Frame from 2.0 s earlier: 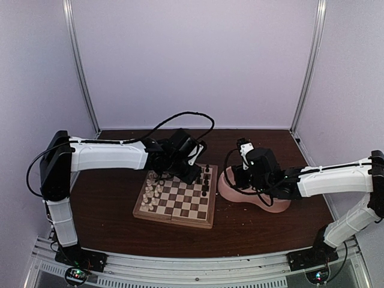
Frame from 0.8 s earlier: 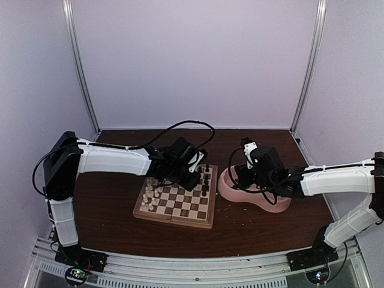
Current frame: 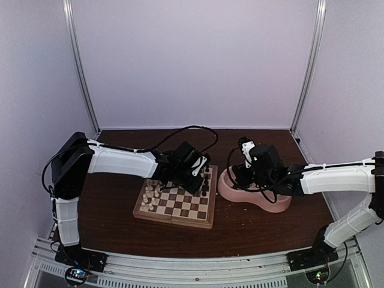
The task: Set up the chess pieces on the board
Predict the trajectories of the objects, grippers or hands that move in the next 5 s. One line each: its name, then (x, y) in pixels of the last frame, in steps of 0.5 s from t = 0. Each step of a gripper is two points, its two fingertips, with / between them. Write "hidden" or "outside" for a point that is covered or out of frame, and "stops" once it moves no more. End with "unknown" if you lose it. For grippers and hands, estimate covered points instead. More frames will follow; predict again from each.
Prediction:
left gripper: (196, 189)/(199, 186) (196, 189)/(199, 186) (196, 189)/(199, 186) (192, 185)/(196, 180) (186, 179)/(191, 173) (180, 176)/(186, 170) (175, 175)/(180, 169) stops

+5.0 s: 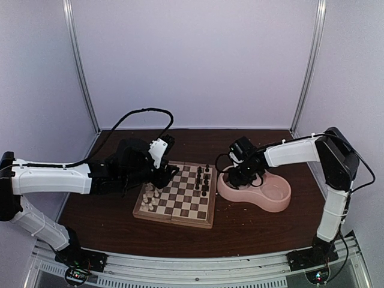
left gripper: (174, 175)/(179, 169) (175, 176)/(180, 169) (177, 179)/(183, 173) (180, 181)/(186, 176) (182, 184)/(188, 179) (184, 185)/(190, 180) (185, 187)/(191, 182) (186, 187)/(192, 182) (186, 187)/(192, 182) (187, 188)/(193, 182) (191, 189)/(197, 185)
right gripper: (233, 186)/(230, 182) (236, 187)/(233, 182) (236, 182)/(233, 177) (236, 177)/(234, 172) (237, 175)/(234, 170) (238, 178)/(235, 173) (239, 180)/(236, 176) (234, 183)/(231, 178) (231, 185)/(228, 180) (235, 181)/(233, 178) (231, 175)/(230, 172)

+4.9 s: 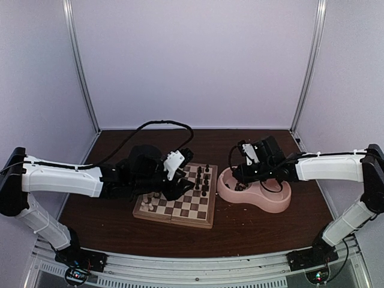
black knight: hidden (223, 169) hidden hidden hidden hidden hidden hidden (205, 188) (205, 186) (205, 180)
left gripper: (189, 189)/(195, 184) (200, 191)/(203, 187) (202, 189)/(204, 185) (203, 188)/(205, 184) (205, 187)/(206, 183) (204, 187)/(205, 184) (204, 188)/(205, 184) (203, 187)/(204, 183) (202, 185)/(202, 182) (200, 180)/(201, 177) (200, 177)/(201, 175)
right gripper: (234, 176)/(232, 173) (221, 171)/(221, 168) (215, 178)/(215, 175) (208, 185)/(208, 182) (203, 190)/(203, 187) (201, 190)/(201, 187) (200, 190)/(200, 187) (201, 190)/(201, 187) (204, 191)/(204, 188) (204, 191)/(205, 187) (204, 189)/(207, 183)

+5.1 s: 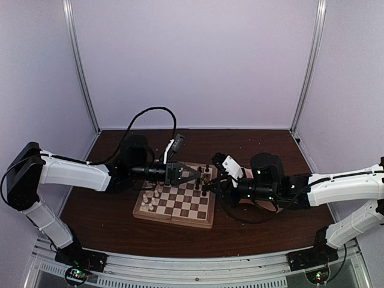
black knight: (205, 179) (200, 178) (188, 176) (185, 178) (186, 180) (187, 184) (190, 199) hidden (190, 204) stops
left gripper: (200, 176)/(201, 174) (196, 176)/(197, 174) (185, 175)/(186, 172) (183, 176)/(184, 174) (184, 178)/(186, 177) (187, 183)/(188, 182) (191, 201)/(193, 199) (192, 205)/(195, 202) (189, 205)/(192, 201) (177, 190)/(181, 185) (158, 177)/(161, 171)
right gripper: (203, 189)/(208, 182) (203, 189)/(207, 183) (203, 190)/(206, 185) (216, 190)/(216, 185) (236, 189)/(233, 184) (235, 187)/(231, 181) (231, 178)/(228, 173) (225, 179)/(223, 175) (223, 180)/(221, 175) (212, 189)/(210, 185) (193, 203)/(193, 197)

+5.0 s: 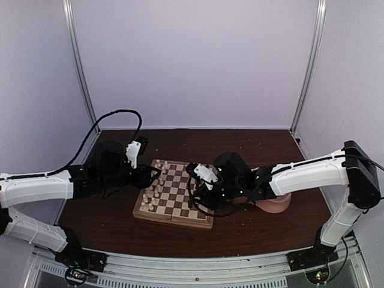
right gripper: (194, 202)/(193, 196) (189, 207)/(188, 202) (189, 206)/(188, 202) (190, 202)/(189, 199) (193, 196)/(192, 193) (209, 164)/(208, 161) (208, 174)/(206, 171) stops

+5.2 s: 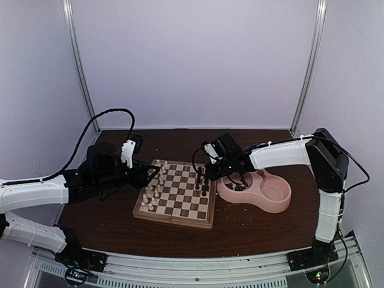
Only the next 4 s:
left gripper: (157, 172)/(160, 168) (157, 172)/(160, 168) (157, 172)/(160, 168) (157, 172)/(160, 168) (158, 174)/(161, 170) (159, 176)/(162, 171) (161, 179)/(164, 174) stops
right gripper: (206, 175)/(206, 170) (206, 173)/(206, 168) (206, 172)/(205, 166) (215, 171)/(213, 165) (228, 180)/(225, 175) (233, 186)/(230, 182) (235, 180)/(232, 175) (233, 177)/(231, 173) (230, 188)/(227, 183)

